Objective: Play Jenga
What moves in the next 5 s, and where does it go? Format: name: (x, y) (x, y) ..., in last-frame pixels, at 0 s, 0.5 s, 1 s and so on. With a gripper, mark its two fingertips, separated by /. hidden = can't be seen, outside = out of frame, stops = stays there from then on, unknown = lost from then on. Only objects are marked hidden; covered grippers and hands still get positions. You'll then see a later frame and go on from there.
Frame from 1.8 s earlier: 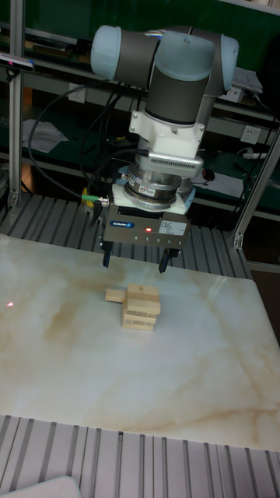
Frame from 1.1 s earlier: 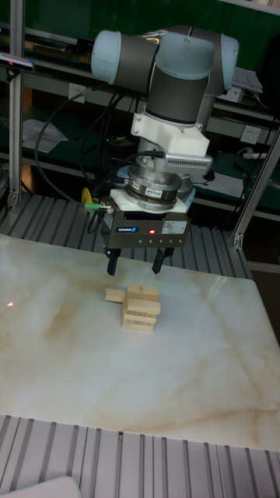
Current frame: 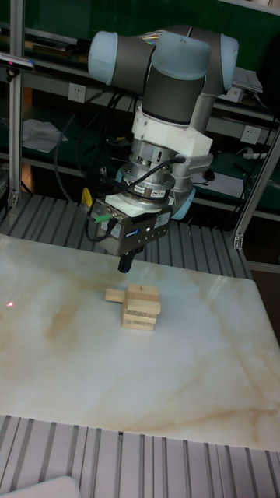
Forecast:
gripper: (123, 272)/(126, 271) (127, 274)/(130, 273) (130, 276)/(133, 274) (127, 273)/(130, 272) (116, 263)/(120, 262) (111, 260)/(114, 258) (108, 258)/(112, 257) (107, 257)/(110, 256) (105, 268)/(109, 266) (106, 283)/(110, 281) (108, 293)/(112, 290)

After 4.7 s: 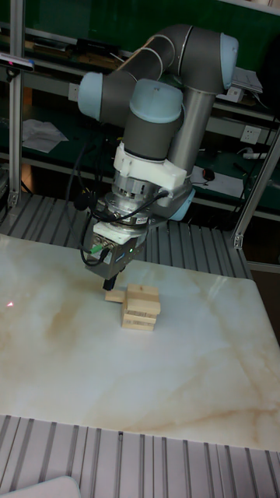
gripper: (107, 289)/(110, 287) (109, 296)/(113, 291) (109, 299)/(114, 291) (107, 299)/(114, 287) (106, 296)/(114, 284) (108, 295)/(114, 283) (110, 295)/(115, 282) (112, 295)/(116, 282) (112, 292)/(116, 283) (113, 290)/(115, 284) (114, 290)/(115, 285)

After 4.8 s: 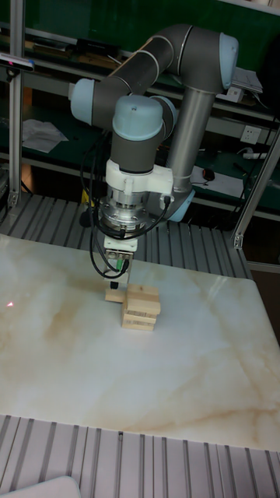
gripper: (114, 288)/(115, 284) (113, 293)/(115, 285) (111, 296)/(114, 284) (108, 298)/(113, 282) (108, 298)/(112, 281) (108, 299)/(112, 283) (108, 300)/(112, 285) (108, 298)/(112, 284) (108, 295)/(112, 279) (110, 298)/(114, 283) (112, 301)/(116, 286)

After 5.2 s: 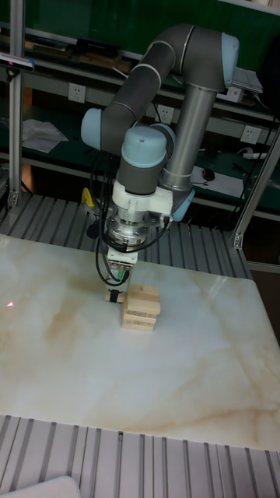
gripper: (113, 302)/(117, 287) (113, 306)/(117, 290) (113, 308)/(116, 292) (112, 308)/(116, 292) (112, 309)/(115, 293) (112, 309)/(116, 293) (113, 309)/(116, 293) (113, 309)/(116, 294) (113, 307)/(116, 294) (113, 305)/(115, 294) (113, 303)/(115, 294)

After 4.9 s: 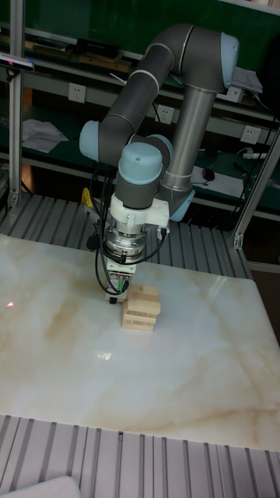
wooden Jenga block: (121, 296) (122, 296) (121, 296) (121, 295) (121, 295) (120, 294) (120, 293) (119, 292) (119, 291) (118, 290) (117, 289)
gripper: (113, 304)/(115, 294) (113, 302)/(115, 295) (113, 302)/(115, 294) (113, 302)/(114, 294) (112, 301)/(114, 294) (112, 299)/(114, 292) (112, 298)/(113, 291) (111, 297)/(113, 290) (110, 296)/(113, 289) (109, 295)/(112, 288) (108, 294)/(111, 287)

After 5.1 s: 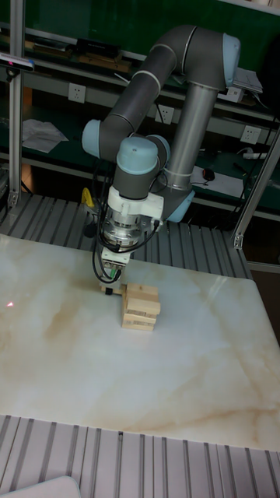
wooden Jenga block: (117, 289) (112, 287) (107, 286) (102, 285) (98, 284) (91, 287) (87, 293) (87, 301) (89, 312) (90, 320) (92, 321)
gripper: (108, 294)/(111, 287) (104, 293)/(106, 285) (100, 292)/(102, 284) (94, 291)/(97, 283) (90, 290)/(92, 282) (82, 294)/(85, 286) (78, 300)/(81, 292) (78, 308)/(81, 300) (79, 318)/(82, 310) (80, 327)/(83, 319) (83, 328)/(85, 320)

